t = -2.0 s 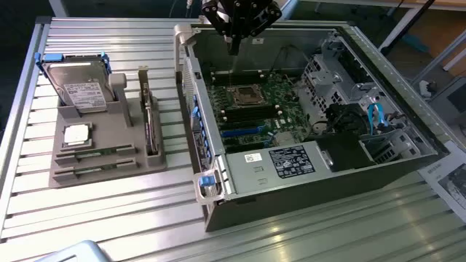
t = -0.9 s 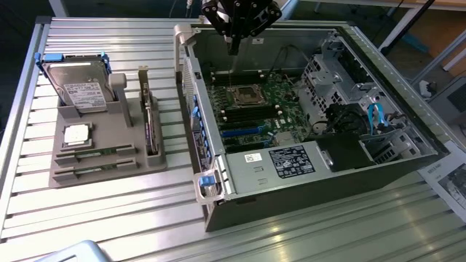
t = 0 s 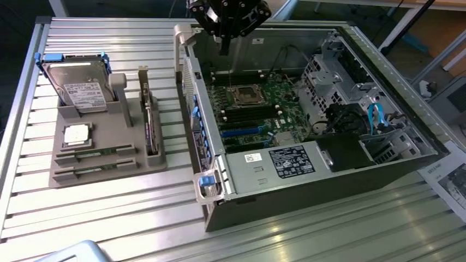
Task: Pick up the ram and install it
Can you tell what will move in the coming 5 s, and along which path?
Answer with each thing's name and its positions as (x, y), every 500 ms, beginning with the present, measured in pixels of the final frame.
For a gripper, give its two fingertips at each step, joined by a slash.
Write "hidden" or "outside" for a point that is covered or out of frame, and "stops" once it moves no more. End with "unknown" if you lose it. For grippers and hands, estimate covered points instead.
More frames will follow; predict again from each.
black two-finger gripper: (222, 55)/(226, 55) (216, 55)/(219, 55) (208, 55)/(212, 55) (200, 55)/(204, 55) (191, 55)/(194, 55) (182, 56)/(186, 56) (173, 56)/(177, 56) (164, 57)/(168, 57) (155, 57)/(159, 57) (146, 57)/(150, 57) (139, 58)/(143, 58)

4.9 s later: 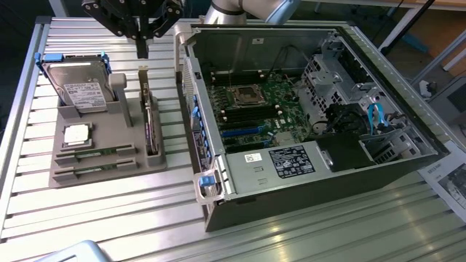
black two-finger gripper: (141, 57)/(145, 57) (131, 58)/(135, 58) (119, 58)/(123, 58) (103, 59)/(108, 59) (87, 60)/(92, 60) (80, 60)/(85, 60) (74, 60)/(79, 60) (71, 61)/(76, 61) (71, 63)/(76, 63) (70, 65)/(75, 65) (70, 68)/(75, 68)

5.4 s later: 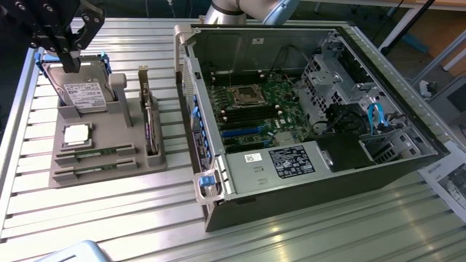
black two-finger gripper: (69, 71)/(74, 71) (68, 79)/(73, 79) (67, 84)/(73, 84) (67, 87)/(72, 87) stops

